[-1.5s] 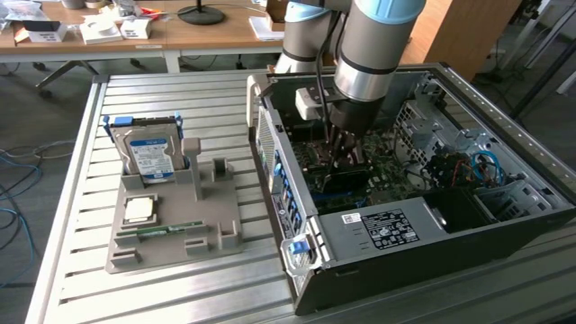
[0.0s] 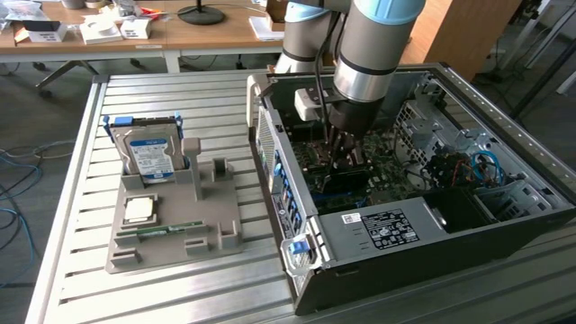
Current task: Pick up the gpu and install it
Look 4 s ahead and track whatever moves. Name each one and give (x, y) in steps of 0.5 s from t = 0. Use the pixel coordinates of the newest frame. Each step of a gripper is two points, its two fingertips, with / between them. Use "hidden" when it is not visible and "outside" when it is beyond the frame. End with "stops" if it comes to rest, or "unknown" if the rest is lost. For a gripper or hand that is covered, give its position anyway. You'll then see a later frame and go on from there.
gripper: (334, 170)/(334, 170) (334, 171)/(334, 171) (334, 171)/(334, 171) (334, 171)/(334, 171) (335, 166)/(335, 166) (337, 161)/(337, 162) (339, 156)/(339, 156) (341, 150)/(341, 150) (342, 144)/(343, 144)

